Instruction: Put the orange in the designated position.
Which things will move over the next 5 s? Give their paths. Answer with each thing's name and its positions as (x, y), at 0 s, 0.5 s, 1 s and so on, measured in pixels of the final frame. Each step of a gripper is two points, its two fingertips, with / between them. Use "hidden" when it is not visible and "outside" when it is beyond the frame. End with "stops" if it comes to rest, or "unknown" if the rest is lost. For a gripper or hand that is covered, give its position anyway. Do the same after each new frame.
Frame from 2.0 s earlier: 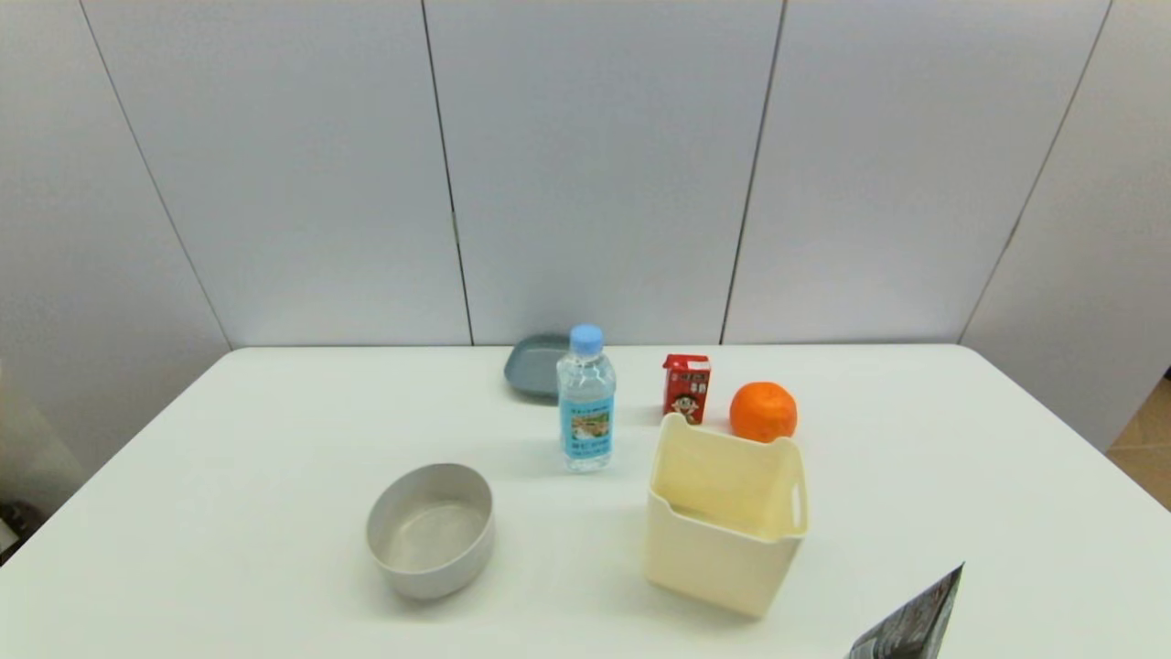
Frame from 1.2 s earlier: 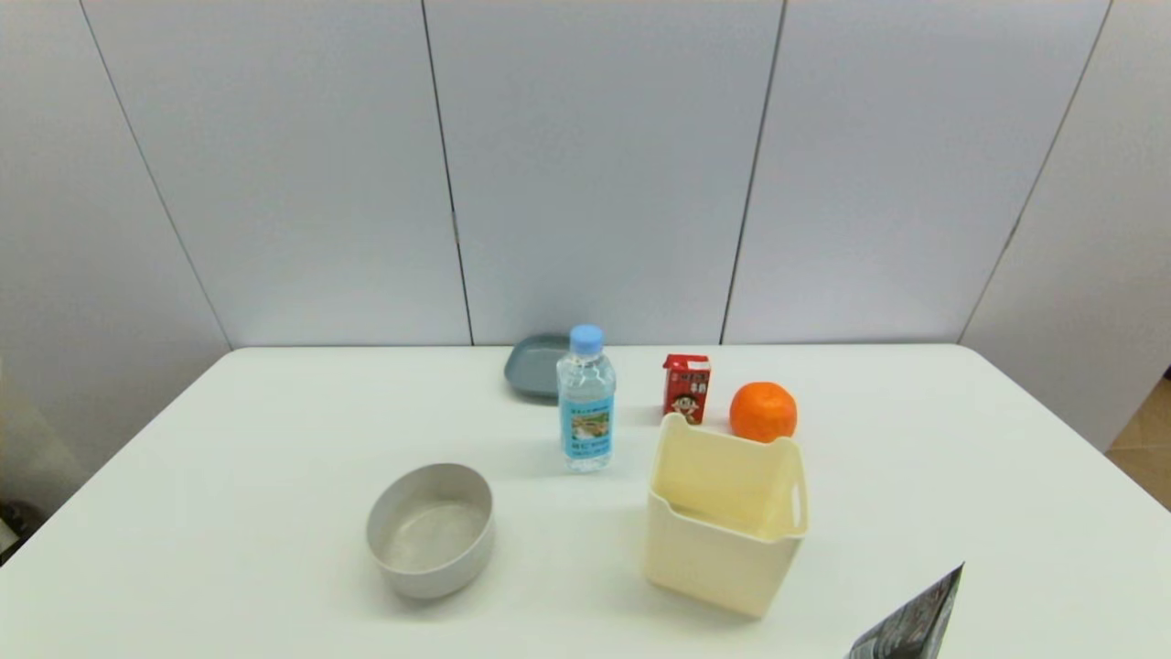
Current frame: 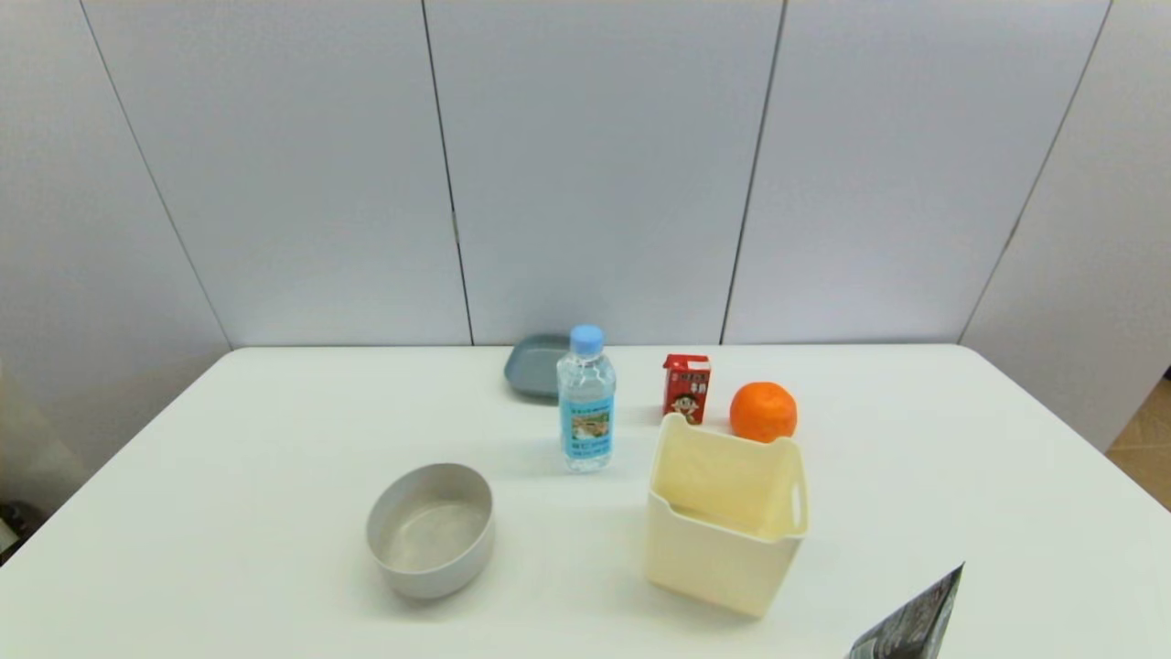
cream plastic basket: (725, 516) (725, 516) (725, 516) (725, 516) (725, 516) (725, 516) (725, 516) (724, 517) (725, 524) (740, 554) (745, 559)
robot's left gripper: outside outside outside/(99, 13) (370, 1)/outside (627, 101)/(721, 72) (716, 256)/(813, 256) (719, 339)/(807, 360) (693, 384)/(772, 419) (695, 383)/(773, 418) (708, 400)/(783, 436) (730, 400)/(804, 436)

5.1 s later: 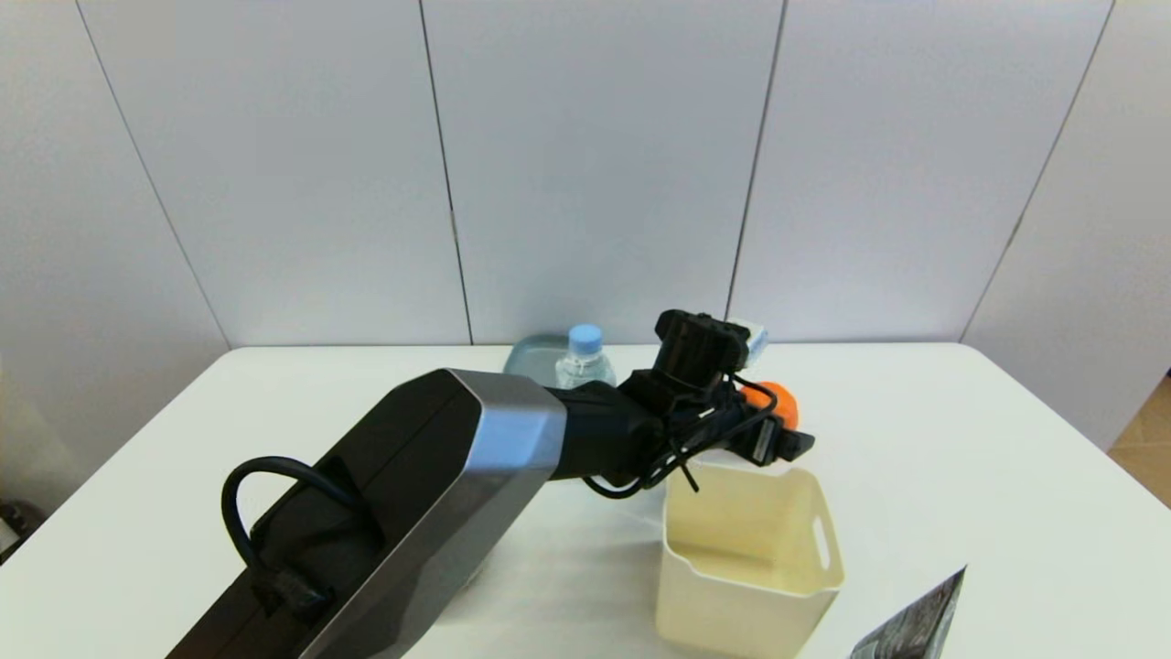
orange: (763, 414) (762, 413) (762, 409) (765, 388) (769, 367) (776, 289) (685, 133) (516, 120) (331, 212) (260, 371) (238, 476)
robot's left gripper: (731, 400)/(805, 436) (725, 397)/(796, 432) (717, 389)/(788, 421) (728, 390)/(780, 413) (735, 373)/(784, 393) (746, 284)/(803, 299) (666, 124)/(734, 122) (447, 53)/(512, 50) (292, 208)/(361, 214) (201, 385)/(276, 402) (196, 479)/(269, 495)

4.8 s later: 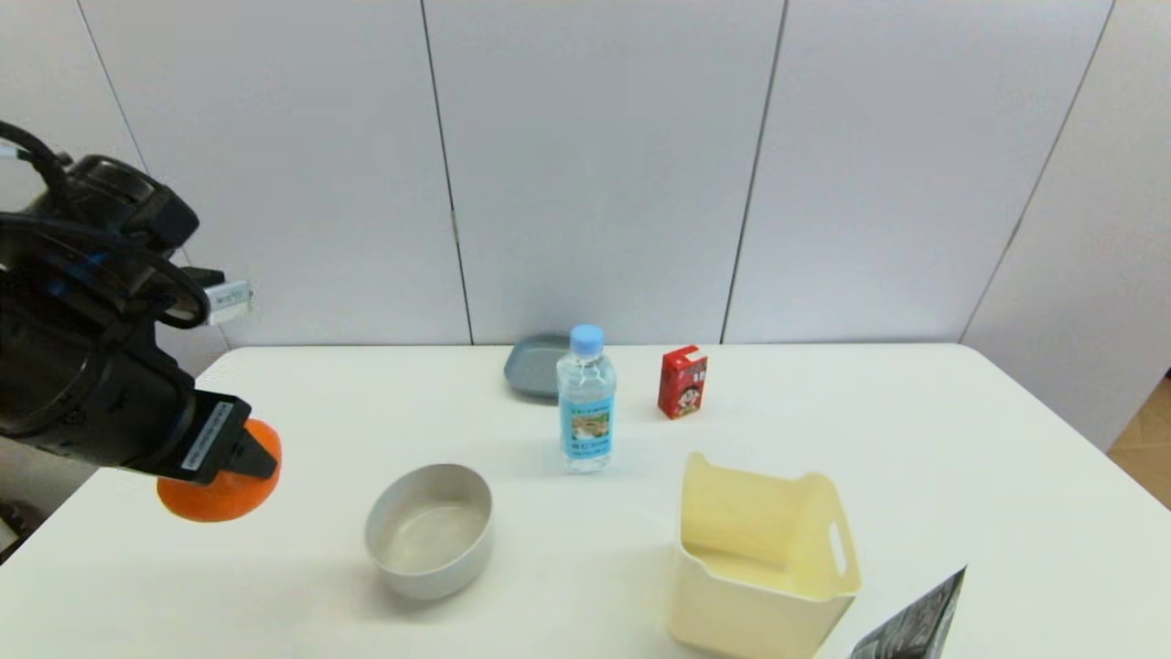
orange: (218, 467) (268, 490) (310, 484) (307, 507) (318, 496) (316, 502) stops
robot's left gripper: (185, 451)/(259, 469) (239, 485)/(306, 499) (283, 474)/(344, 485) (293, 461)/(365, 474) (283, 390)/(369, 402) (184, 241)/(297, 250) outside/(70, 172) outside outside outside outside

